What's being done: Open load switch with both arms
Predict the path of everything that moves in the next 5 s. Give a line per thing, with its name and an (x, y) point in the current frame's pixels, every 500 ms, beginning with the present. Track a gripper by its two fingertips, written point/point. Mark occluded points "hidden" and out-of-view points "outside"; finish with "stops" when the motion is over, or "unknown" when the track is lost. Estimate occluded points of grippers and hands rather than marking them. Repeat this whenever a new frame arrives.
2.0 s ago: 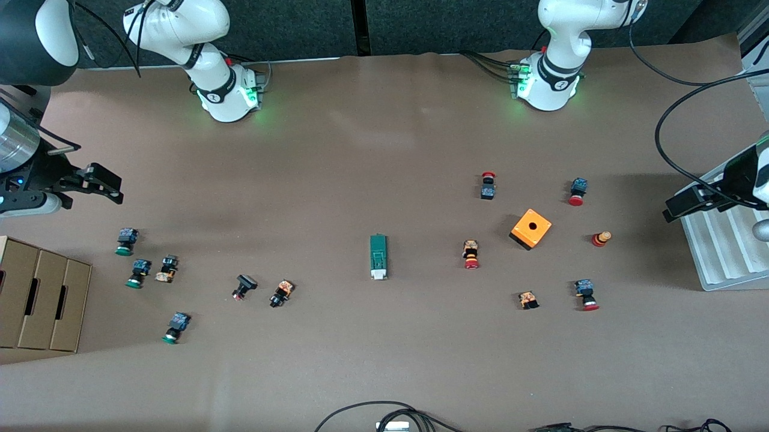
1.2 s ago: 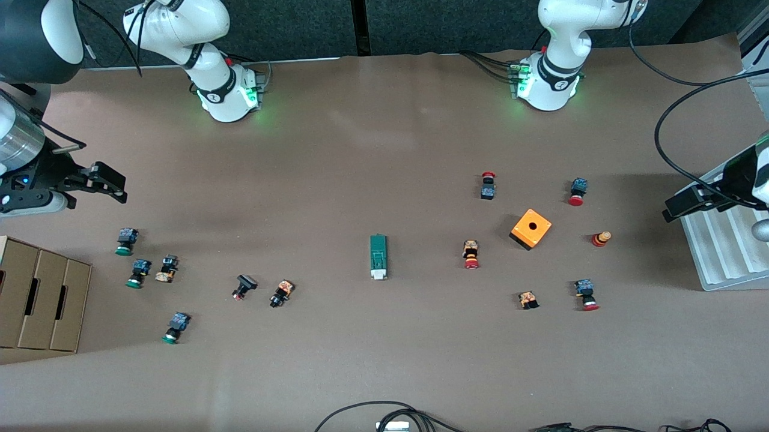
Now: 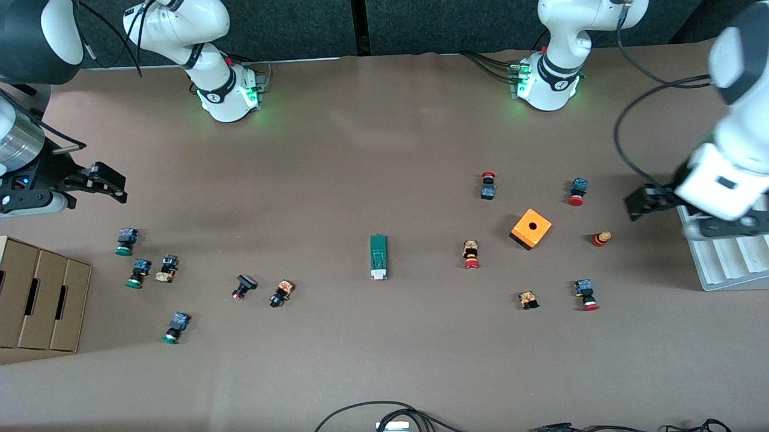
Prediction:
robot's left gripper: (632, 217)/(684, 212) (577, 219)/(628, 219) (549, 223)/(597, 226) (492, 219)/(538, 229) (420, 231)/(465, 237) (378, 242)/(419, 245) (368, 244)/(405, 242) (355, 241)/(389, 240) (362, 250)/(394, 249) (362, 249)/(394, 248) (362, 244)/(393, 243)
robot's right gripper: (77, 205)/(124, 200) (78, 205)/(125, 201) (88, 215)/(133, 210) (103, 226)/(145, 223) (115, 230)/(154, 229) (132, 234)/(169, 237) (176, 250)/(209, 260) (234, 265)/(261, 285) (291, 279)/(309, 308) (327, 281)/(339, 313) (348, 276)/(356, 309)

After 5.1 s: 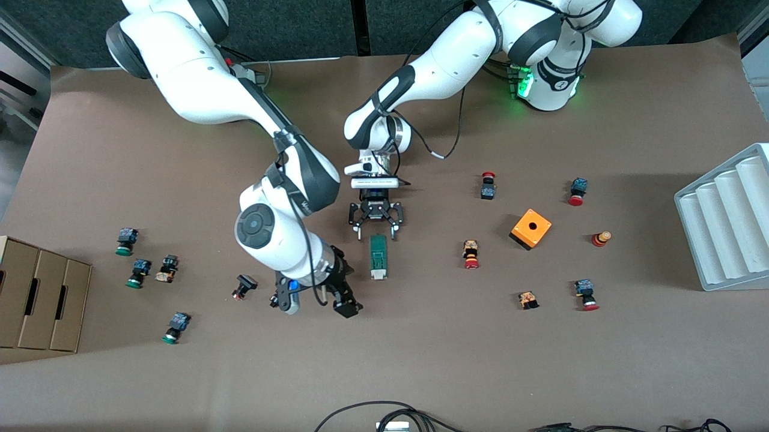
robot's right gripper: (350, 275)/(358, 308) (361, 268)/(369, 299) (361, 269)/(367, 299) (370, 269)/(373, 295) (375, 268)/(377, 289) (377, 264)/(379, 282) stops

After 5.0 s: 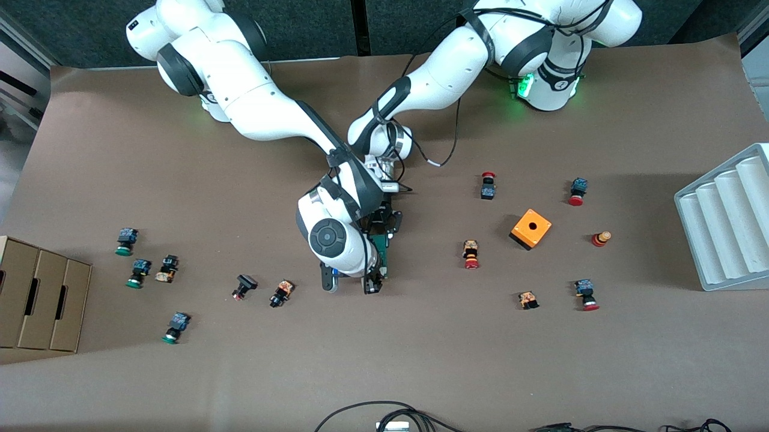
robot's right gripper: (379, 268)/(380, 278) (383, 260)/(384, 268) (381, 259)/(383, 267) (380, 256)/(381, 264) (379, 254)/(380, 262) (379, 253)/(380, 261) (379, 249)/(381, 256) (376, 244)/(378, 251) stops

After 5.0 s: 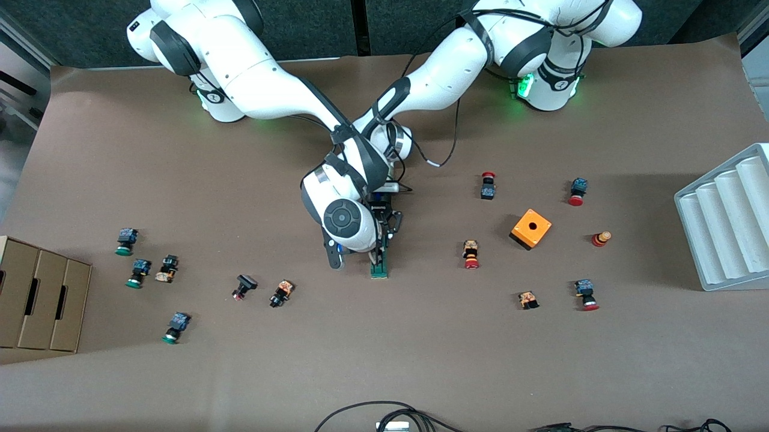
robot's left gripper: (369, 249)/(386, 249) (369, 249)/(386, 249) (369, 249)/(386, 249) (366, 248)/(388, 248) (360, 245)/(390, 245) (358, 244)/(389, 243) (353, 235)/(385, 232) (347, 228)/(381, 223) (348, 217)/(385, 211) (355, 197)/(396, 193) (393, 199)/(440, 196)
robot's right gripper: (375, 240)/(377, 247) (376, 239)/(378, 246) (369, 242)/(374, 259) (316, 251)/(333, 281) (206, 246)/(237, 266) (90, 215)/(129, 219) (76, 212)/(117, 212) (68, 213)/(110, 213) stops

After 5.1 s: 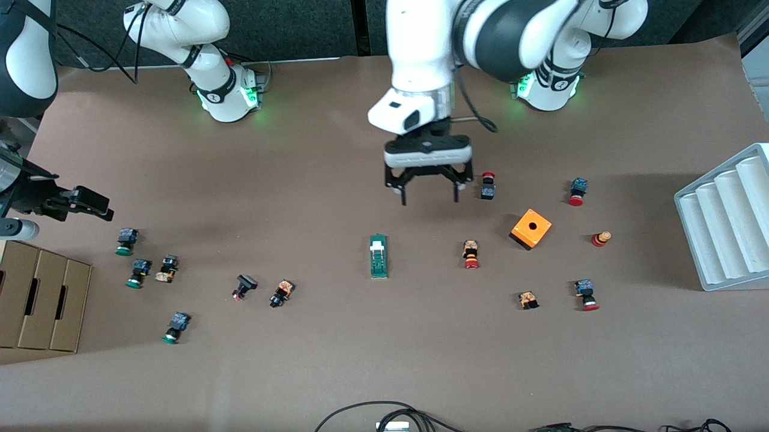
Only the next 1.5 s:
robot's left gripper: (406, 205)/(453, 201) (479, 227)/(531, 226) (579, 251)/(625, 242) (609, 257)/(657, 252)

